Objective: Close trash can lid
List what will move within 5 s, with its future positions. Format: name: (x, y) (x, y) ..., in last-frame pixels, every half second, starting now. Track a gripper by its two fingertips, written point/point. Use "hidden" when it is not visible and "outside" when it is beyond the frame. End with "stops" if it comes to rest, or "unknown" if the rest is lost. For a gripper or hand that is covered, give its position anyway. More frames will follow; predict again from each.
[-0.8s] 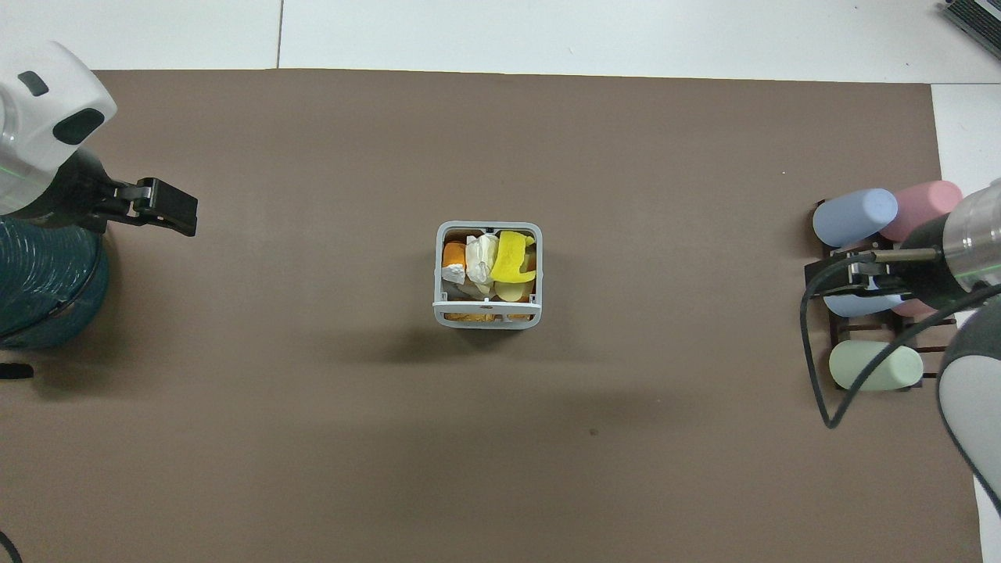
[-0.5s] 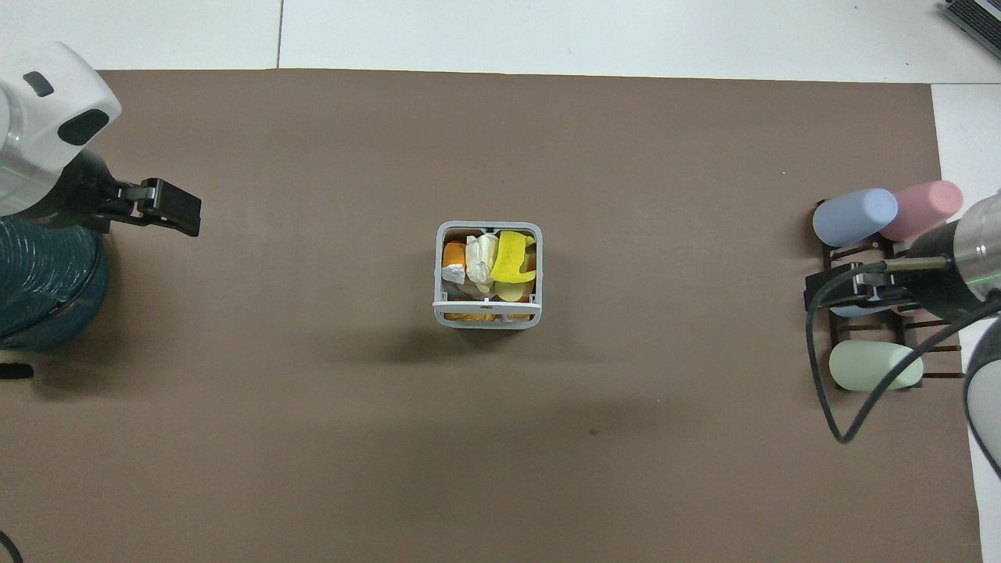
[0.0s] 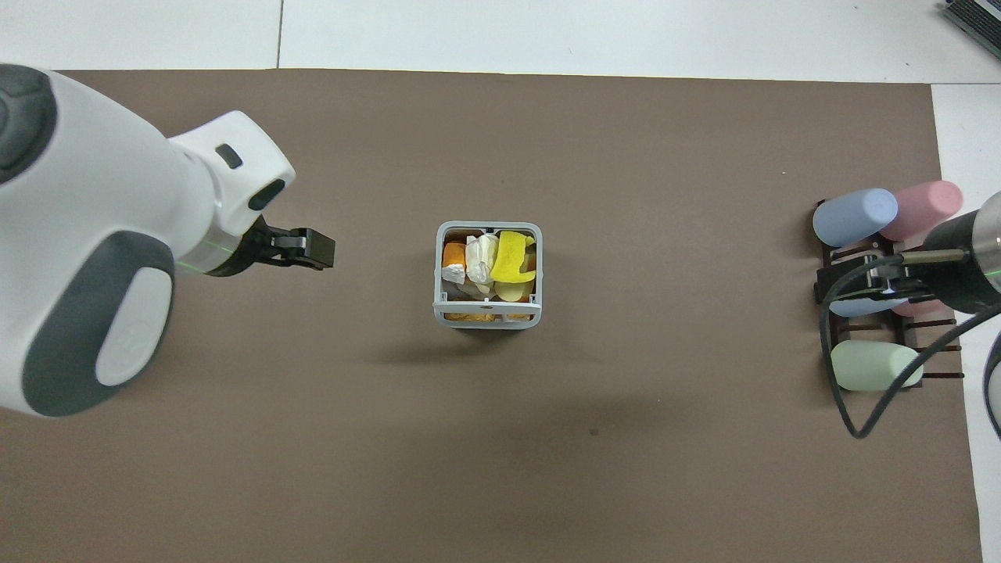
white trash can lid: (488, 311) (488, 311) (488, 307) (488, 293) (488, 278) stops
robot's left gripper: (314, 256)/(235, 252) (387, 314)/(348, 314) (447, 316)/(442, 317) (470, 282)/(465, 283) (483, 248)/(479, 249) (486, 244)/(482, 246) (487, 243)/(483, 244) (489, 241)/(485, 242) (458, 219)/(452, 221) (332, 192)/(324, 194) (203, 201)/(185, 202)
robot's right gripper: (914, 297)/(822, 291) (926, 280)/(832, 275) (920, 285)/(827, 281) stops

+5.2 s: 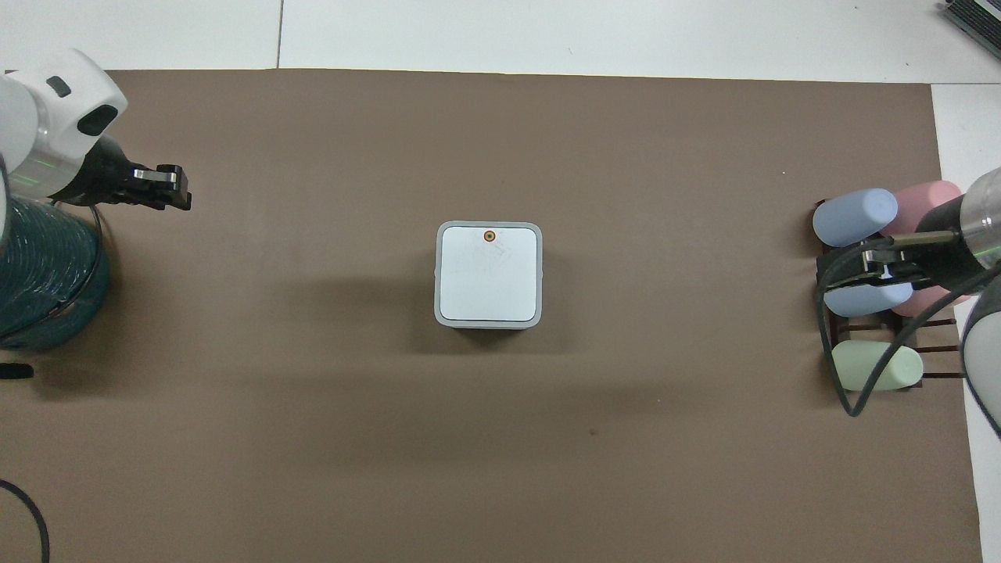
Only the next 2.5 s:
robot's left gripper: (183, 199)/(158, 199) (160, 197)/(79, 195) (159, 199)/(76, 196) (167, 216)/(84, 212) (172, 221)/(90, 216) (175, 222)/(93, 217)

